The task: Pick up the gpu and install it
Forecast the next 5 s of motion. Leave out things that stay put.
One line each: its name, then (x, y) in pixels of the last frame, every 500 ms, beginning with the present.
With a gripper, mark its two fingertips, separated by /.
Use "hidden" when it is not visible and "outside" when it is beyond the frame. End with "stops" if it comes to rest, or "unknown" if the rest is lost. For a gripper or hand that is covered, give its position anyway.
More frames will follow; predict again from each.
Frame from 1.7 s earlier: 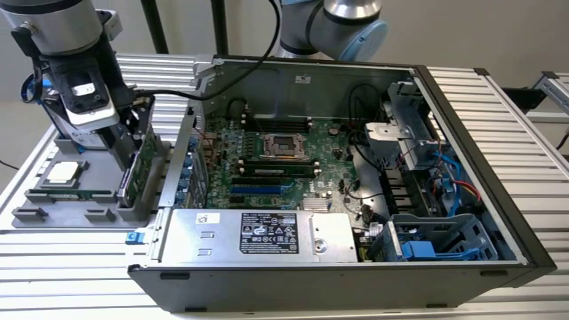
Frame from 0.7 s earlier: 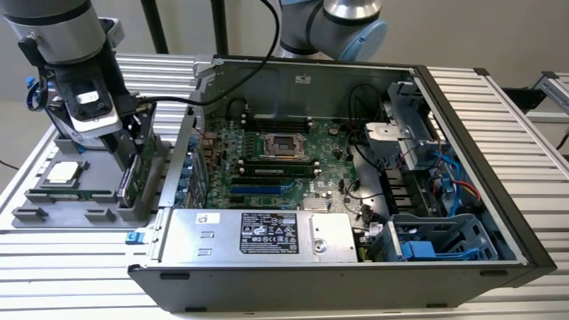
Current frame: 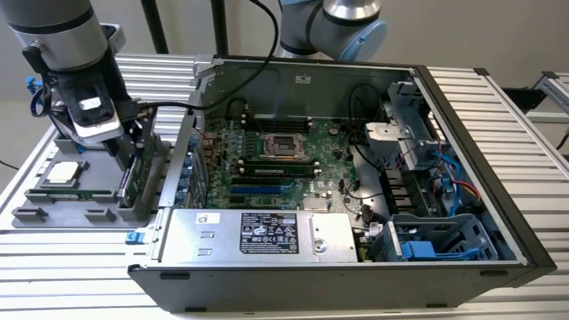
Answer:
black gripper: (117, 154)/(139, 155) (119, 156)/(140, 157) (120, 158)/(141, 159) (121, 160)/(142, 161) (122, 162)/(144, 163) (124, 164)/(144, 164) (125, 165)/(145, 166) stops

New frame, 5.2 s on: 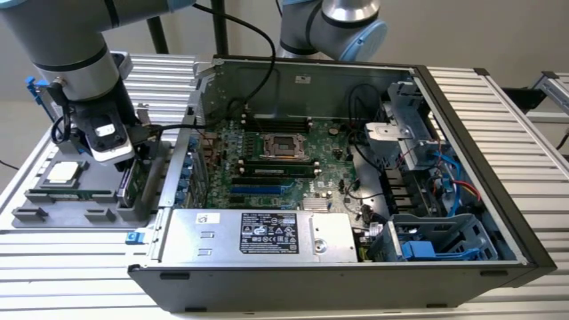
black gripper: (127, 169)/(148, 170) (129, 169)/(145, 170) (131, 168)/(141, 169) (131, 168)/(141, 169) (131, 168)/(141, 169) (130, 167)/(141, 168) (130, 166)/(140, 167) (128, 164)/(139, 165) (127, 162)/(138, 163) stops

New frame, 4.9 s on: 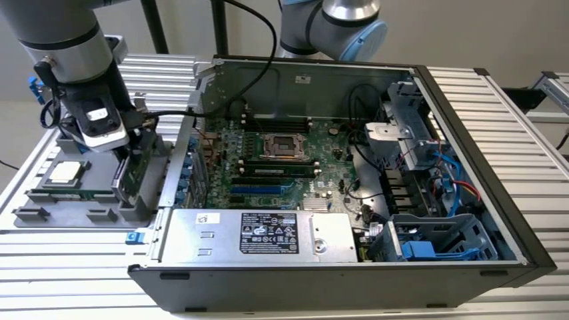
green graphics card: (134, 162) (134, 161) (133, 161) (133, 160) (133, 159) (132, 157) (132, 156) (130, 154) (129, 153) stops
black gripper: (125, 159)/(136, 160) (124, 158)/(135, 159) (124, 158)/(135, 159) (124, 157)/(135, 158) (123, 156)/(134, 157) (122, 155)/(134, 155) (121, 153)/(132, 154) (120, 152)/(132, 153) (119, 150)/(131, 151) (118, 148)/(130, 149) (117, 146)/(128, 147)

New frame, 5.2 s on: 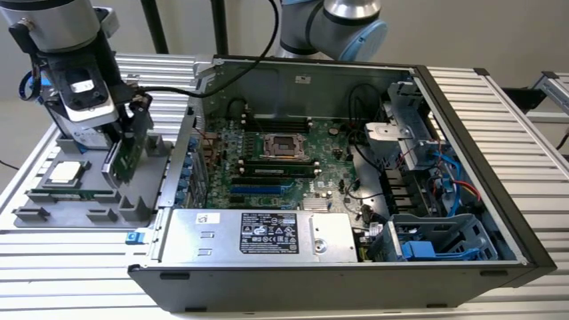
green graphics card: (127, 148) (125, 145) (125, 143) (124, 140) (122, 138) (121, 135) (120, 132) (118, 129) (117, 126) (116, 123) (115, 120)
black gripper: (116, 145)/(128, 146) (114, 142)/(127, 143) (113, 140)/(126, 140) (112, 137)/(125, 138) (111, 135)/(123, 135) (110, 132)/(122, 133) (108, 129)/(121, 130) (106, 126)/(119, 127) (105, 123)/(118, 124) (104, 120)/(117, 121) (102, 117)/(116, 118)

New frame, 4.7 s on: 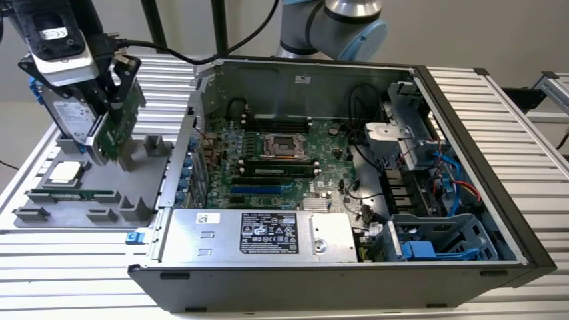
green graphics card: (116, 122) (114, 119) (113, 116) (111, 114) (110, 110) (108, 106) (107, 103) (105, 101) (104, 98) (103, 95) (102, 93)
black gripper: (103, 119)/(116, 120) (102, 116)/(115, 117) (100, 114)/(114, 115) (99, 111)/(112, 112) (97, 107)/(110, 108) (95, 103)/(109, 104) (93, 100)/(108, 101) (92, 98)/(106, 99) (91, 95)/(105, 96) (89, 93)/(104, 94) (88, 90)/(103, 91)

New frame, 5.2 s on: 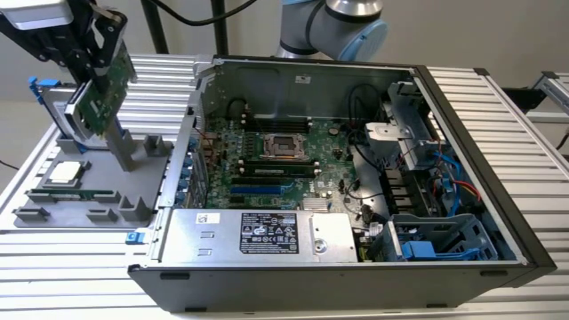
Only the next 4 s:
green graphics card: (101, 92) (101, 89) (100, 87) (99, 85) (98, 83) (97, 80) stops
black gripper: (87, 89)/(102, 90) (86, 87)/(101, 88) (85, 84)/(100, 85) (84, 82)/(99, 83) (83, 80)/(98, 81) (82, 78)/(97, 78) stops

